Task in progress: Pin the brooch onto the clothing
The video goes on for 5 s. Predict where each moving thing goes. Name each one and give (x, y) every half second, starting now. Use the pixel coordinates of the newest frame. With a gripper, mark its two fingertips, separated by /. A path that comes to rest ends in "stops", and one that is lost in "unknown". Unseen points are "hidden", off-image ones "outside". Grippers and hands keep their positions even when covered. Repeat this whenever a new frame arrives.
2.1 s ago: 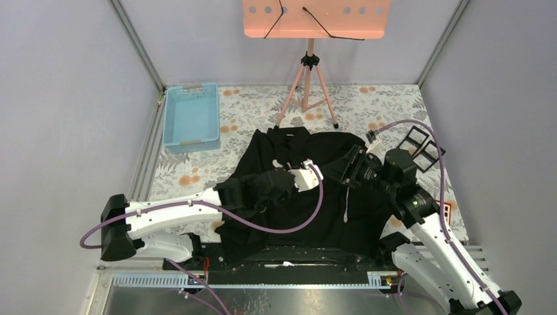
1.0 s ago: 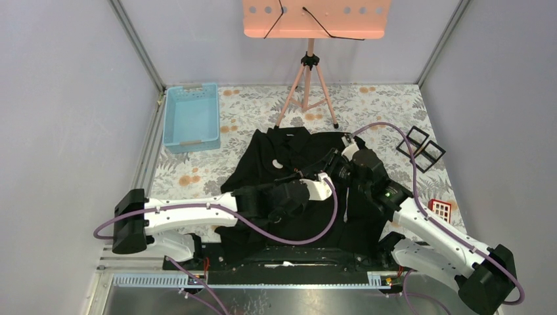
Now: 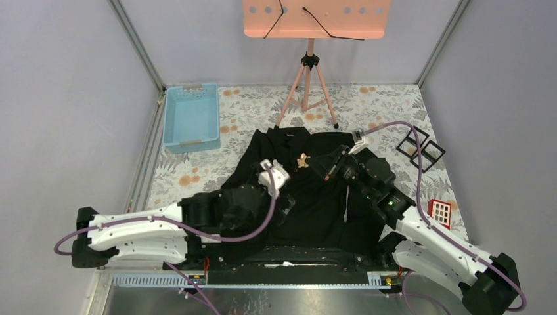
gold brooch: (303, 161) (306, 164) (308, 164) (307, 164) (308, 163) (303, 169) (296, 191) (296, 205) stops
robot's left gripper: (272, 180)/(294, 202) (284, 166)/(298, 176) (303, 174)/(307, 181) (309, 174)/(310, 176) (310, 172)/(310, 173) (302, 172)/(302, 172) (292, 201)/(292, 201) (292, 209)/(292, 209) stops
robot's right gripper: (306, 159)/(307, 159) (311, 162)/(311, 162) (313, 162)/(313, 162) (313, 163)/(313, 162) (313, 162)/(313, 162) (315, 172)/(318, 162) (308, 184)/(310, 177) (305, 201)/(304, 196) (297, 208)/(296, 206) (296, 206)/(296, 205) (294, 203)/(294, 202)

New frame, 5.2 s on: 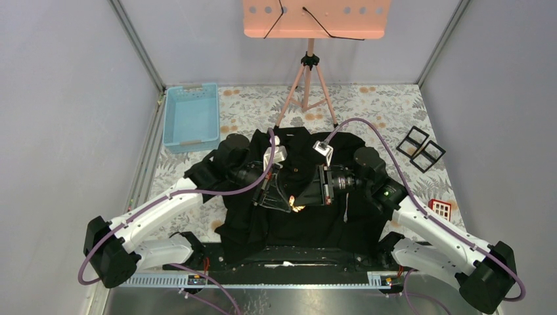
gold brooch: (295, 204) (295, 205) (296, 203) (296, 202) (296, 203) (296, 204) (295, 204) (296, 203) (297, 202) (298, 200) (292, 178)
robot's left gripper: (292, 209)/(292, 209) (291, 211)/(291, 211) (292, 208)/(292, 208) (292, 207)/(292, 208) (293, 206)/(293, 206) (294, 202)/(293, 210) (294, 196)/(292, 208) (296, 192)/(293, 201) (296, 193)/(293, 202) (295, 198)/(295, 198) (292, 182)/(292, 182)
robot's right gripper: (293, 203)/(293, 203) (292, 206)/(292, 206) (293, 211)/(295, 205) (298, 202)/(301, 197) (297, 201)/(299, 199) (295, 200)/(295, 200) (294, 198)/(294, 198) (294, 197)/(294, 197) (295, 196)/(295, 196) (296, 194)/(296, 194) (305, 181)/(316, 176)

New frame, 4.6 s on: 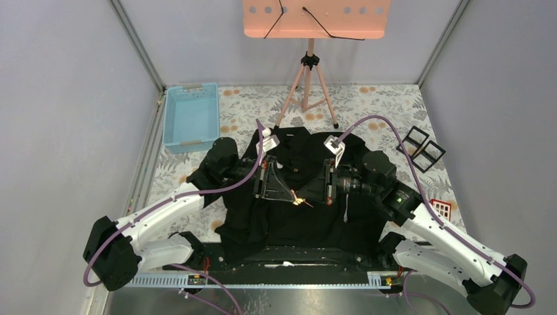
gold brooch: (298, 199) (290, 174) (289, 162) (296, 157) stops
robot's left gripper: (295, 198)/(295, 198) (290, 178)/(290, 178) (287, 168)/(287, 168) (295, 158)/(295, 158) (297, 158)/(298, 158) stops
robot's right gripper: (296, 193)/(296, 193) (307, 178)/(321, 173) (315, 174)/(326, 173) (316, 176)/(325, 176) (316, 167)/(324, 166) (314, 171)/(321, 170) (314, 172)/(322, 171) (313, 172)/(319, 170) (315, 171)/(315, 171) (315, 165)/(315, 165) (315, 161)/(315, 161)

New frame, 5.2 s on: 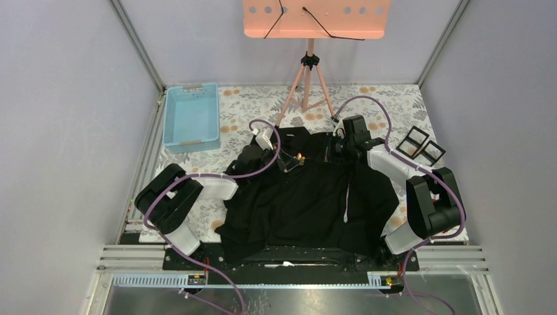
robot's right gripper: (315, 161)/(315, 161) (315, 161)/(315, 161) (314, 162)/(314, 162) (312, 162)/(312, 162) (311, 163)/(312, 163) (318, 153)/(329, 154) (324, 162)/(336, 164) (319, 157)/(330, 161) (317, 160)/(326, 162) stops

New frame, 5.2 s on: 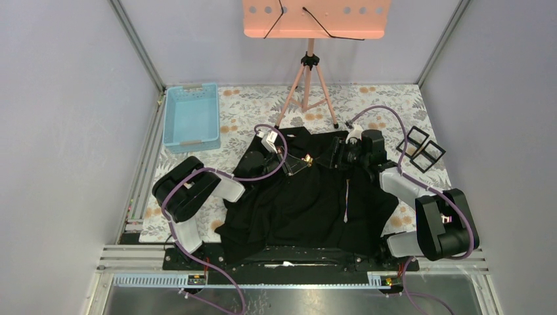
gold brooch: (308, 159) (310, 159) (312, 163) (312, 167) (312, 171) (311, 175) (309, 180) (308, 184) (307, 189) (305, 192) (303, 195)
robot's left gripper: (308, 163)/(308, 163) (310, 163)/(310, 163) (312, 167)/(312, 167) (312, 170)/(312, 170) (312, 173)/(312, 173) (311, 177)/(311, 177) (310, 181)/(310, 181) (309, 184)/(309, 184) (308, 190)/(308, 190) (306, 193)/(306, 193) (303, 196)/(303, 196)
robot's right gripper: (316, 160)/(324, 160) (315, 160)/(323, 160) (314, 164)/(320, 163) (313, 169)/(316, 168) (312, 172)/(313, 171) (310, 177)/(312, 176) (308, 182)/(309, 181) (306, 186)/(308, 185) (306, 191)/(307, 191) (305, 195)/(306, 194) (305, 198)/(306, 197)

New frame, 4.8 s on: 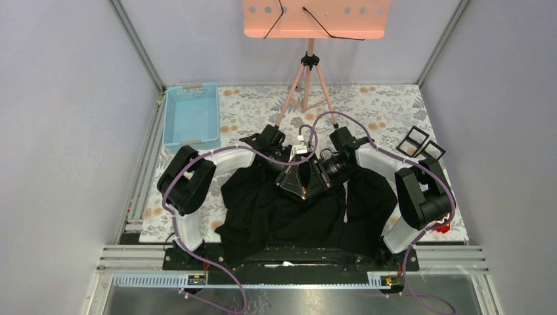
robot's right gripper: (305, 196)/(306, 196) (305, 198)/(306, 197) (303, 198)/(305, 197) (303, 198)/(304, 197) (303, 197)/(305, 196) (305, 195)/(307, 194) (306, 193)/(308, 192) (306, 193)/(309, 191) (308, 191)/(310, 189) (308, 190)/(310, 189) (309, 186)/(312, 184)

